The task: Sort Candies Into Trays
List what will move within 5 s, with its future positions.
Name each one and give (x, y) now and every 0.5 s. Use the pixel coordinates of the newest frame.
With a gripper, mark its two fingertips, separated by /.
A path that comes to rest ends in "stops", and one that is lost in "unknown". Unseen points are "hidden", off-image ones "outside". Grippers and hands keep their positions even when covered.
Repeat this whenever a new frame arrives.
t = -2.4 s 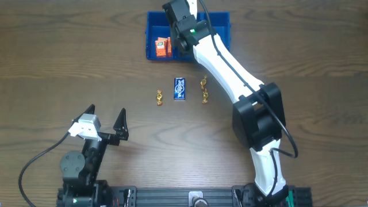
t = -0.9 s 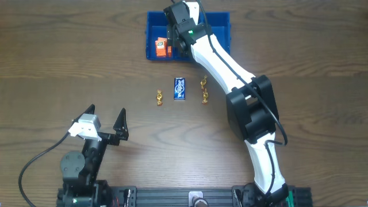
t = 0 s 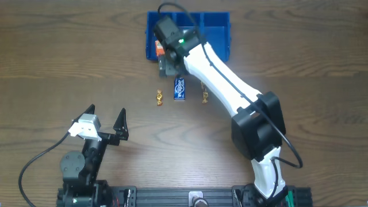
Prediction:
blue Eclipse mint pack: (179, 89) (179, 89) (179, 89) (179, 89) (180, 90) hidden hidden hidden hidden hidden (193, 45)
robot's right gripper: (169, 66)/(196, 65) (163, 86)/(189, 85) (165, 89)/(190, 89) (176, 88)/(185, 88) (177, 87)/(186, 87) (168, 12)/(181, 13) (183, 20)/(193, 21) (186, 29)/(196, 29) (186, 30)/(196, 31) (179, 30)/(202, 31) (177, 32)/(202, 32)

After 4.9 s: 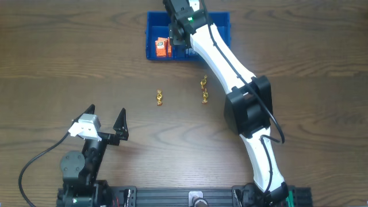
robot's right gripper: (179, 32)/(203, 32) (159, 61)/(186, 57) (144, 92)/(171, 87) (147, 96)/(169, 93) (151, 95)/(169, 94) (155, 94)/(165, 93) (156, 93)/(164, 93) (156, 92)/(162, 92) (157, 93)/(161, 93) (158, 85)/(162, 84) (204, 17)/(209, 18)

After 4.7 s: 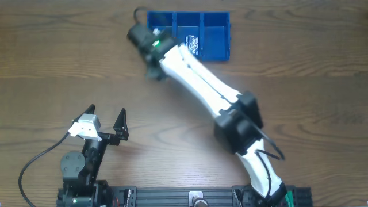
robot's right gripper: (166, 67)/(170, 67) (220, 11)/(225, 12) (219, 15)/(224, 15) (217, 13)/(222, 14) (207, 15)/(234, 18) (191, 43)/(222, 42) (182, 77)/(209, 76) (190, 91)/(216, 92) (191, 92)/(214, 94) (195, 92)/(211, 94) (199, 92)/(208, 93)

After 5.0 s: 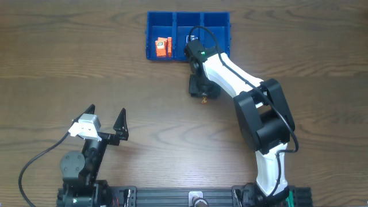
gold-wrapped candy: (205, 96) (204, 95) (205, 93) (208, 84) hidden hidden hidden hidden hidden (217, 42) (217, 42)
robot's right gripper: (199, 92)/(208, 93) (201, 93)/(206, 93) (204, 93)/(208, 94) (209, 62)/(213, 63) (224, 12)/(228, 13) (220, 32)/(224, 33) (218, 39)/(226, 40) (213, 34)/(221, 34) (204, 51)/(213, 51) (195, 74)/(203, 75) (199, 78)/(206, 79)

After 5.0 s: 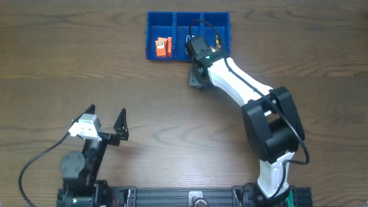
robot's right gripper: (199, 78)/(206, 79) (199, 80)/(206, 81) (200, 76)/(205, 76) (201, 76)/(205, 77) (208, 36)/(212, 37) (221, 26)/(225, 27) (218, 28)/(222, 29) (206, 28)/(233, 30) (215, 30)/(246, 32) (237, 72)/(269, 76) (248, 94)/(278, 98)

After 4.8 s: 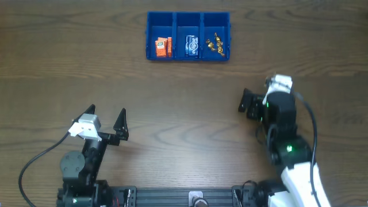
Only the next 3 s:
robot's right gripper: (247, 86)/(276, 92) (256, 94)/(286, 98) (261, 97)/(292, 100) (260, 102)/(290, 105) stops

